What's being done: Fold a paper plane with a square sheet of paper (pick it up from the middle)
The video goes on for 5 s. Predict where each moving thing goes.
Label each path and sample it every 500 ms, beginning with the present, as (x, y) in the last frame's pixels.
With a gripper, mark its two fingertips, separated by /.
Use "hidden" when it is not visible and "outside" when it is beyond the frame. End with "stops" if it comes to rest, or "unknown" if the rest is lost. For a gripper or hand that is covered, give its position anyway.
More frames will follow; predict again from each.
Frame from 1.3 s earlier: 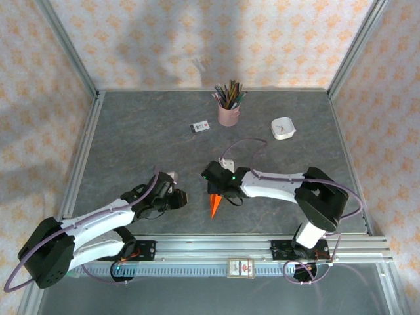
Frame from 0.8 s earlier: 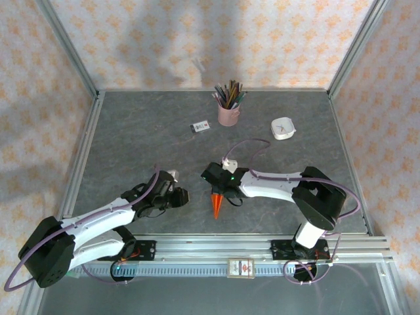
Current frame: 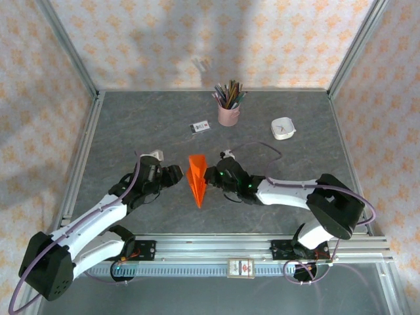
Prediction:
orange paper plane: (197, 178) (205, 188) (207, 191) (207, 191) (207, 190) (207, 176) (205, 171) (206, 170) (203, 169) (200, 169) (198, 169)
robot's left gripper: (172, 174)/(180, 171) (191, 182)/(199, 179) (195, 182)/(203, 180) (202, 184)/(208, 183) (207, 181)/(209, 181) (205, 163)/(205, 163) (203, 165)/(206, 165) (201, 164)/(210, 164) (197, 164)/(208, 163) (193, 152)/(208, 151) (127, 138)/(152, 129)
robot's right gripper: (206, 173)/(206, 173) (213, 183)/(213, 183) (215, 186)/(215, 186) (215, 186)/(215, 186) (214, 185)/(215, 186) (224, 176)/(227, 178) (231, 179)/(235, 180) (231, 180)/(235, 181) (230, 174)/(236, 176) (240, 157)/(251, 159) (281, 142)/(305, 152)

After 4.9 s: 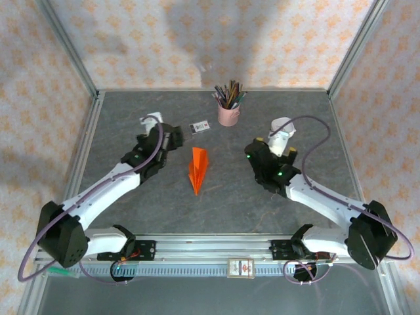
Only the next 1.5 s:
robot's left gripper: (150, 134)/(175, 129) (108, 164)/(130, 154) (111, 148)/(133, 140) (112, 149)/(135, 141)
robot's right gripper: (264, 140)/(289, 148) (290, 151)/(312, 160) (288, 145)/(310, 152) (287, 143)/(309, 150)

